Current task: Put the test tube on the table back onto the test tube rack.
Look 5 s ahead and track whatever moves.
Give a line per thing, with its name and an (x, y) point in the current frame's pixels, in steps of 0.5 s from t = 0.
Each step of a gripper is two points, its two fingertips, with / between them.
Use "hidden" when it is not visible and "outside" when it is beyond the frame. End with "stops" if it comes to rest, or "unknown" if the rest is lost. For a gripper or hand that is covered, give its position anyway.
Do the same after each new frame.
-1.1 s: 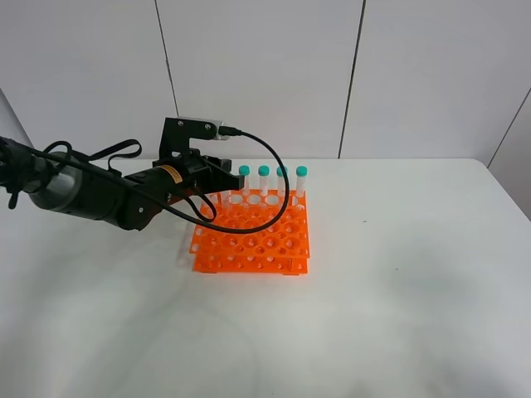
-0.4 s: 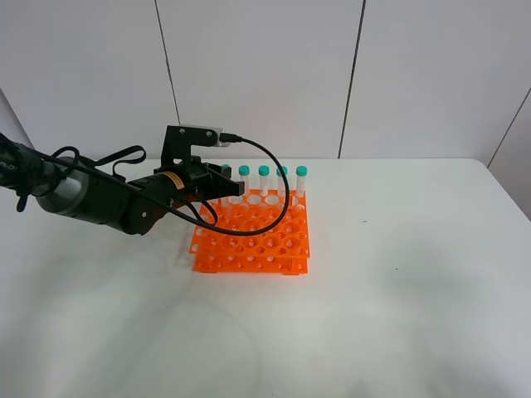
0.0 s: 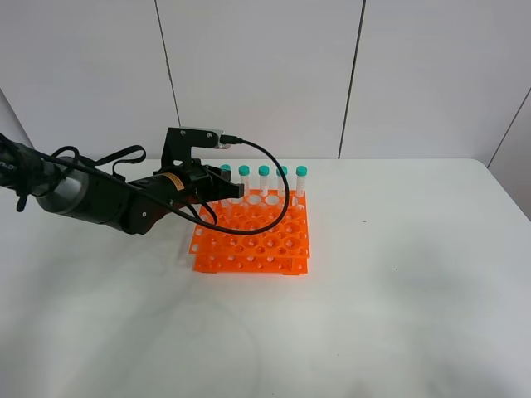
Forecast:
black robot gripper: (241, 191)/(231, 179) (241, 191)/(231, 179) (241, 192)/(231, 179) (241, 193)/(231, 181) (241, 195)/(231, 182) (241, 198)/(231, 185) (232, 186)/(224, 172) (220, 170)/(215, 156) (209, 153)/(206, 139) (134, 145)/(127, 132) (69, 142)/(58, 129)

